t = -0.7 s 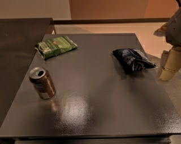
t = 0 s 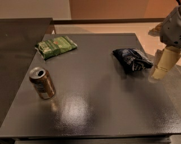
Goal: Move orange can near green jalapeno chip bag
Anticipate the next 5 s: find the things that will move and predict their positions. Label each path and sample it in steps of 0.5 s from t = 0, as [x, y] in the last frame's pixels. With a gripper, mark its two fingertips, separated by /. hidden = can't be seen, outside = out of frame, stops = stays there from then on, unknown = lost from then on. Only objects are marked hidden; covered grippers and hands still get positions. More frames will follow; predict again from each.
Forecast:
orange can: [42, 83] [42, 83] [42, 83] [42, 83] [42, 83] [42, 83] [42, 83] [42, 83] [42, 83] [42, 81] [48, 74]
robot gripper: [152, 81]/[149, 33] [130, 77]/[129, 32] [108, 74]/[109, 31] [91, 76]/[88, 32] [76, 81]/[67, 37] [66, 86]/[56, 44] [60, 90]/[49, 50] [54, 93]/[44, 56] [49, 95]/[39, 62] [45, 87]/[40, 69] [49, 79]/[47, 62]

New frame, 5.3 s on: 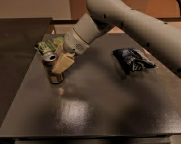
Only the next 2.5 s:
orange can: [53, 68] [65, 55] [73, 47] [77, 43] stops
robot gripper: [54, 72]/[53, 57] [65, 58]/[65, 46] [72, 49]/[73, 39] [76, 44]/[77, 35] [75, 45]/[76, 35] [75, 46]/[76, 36]

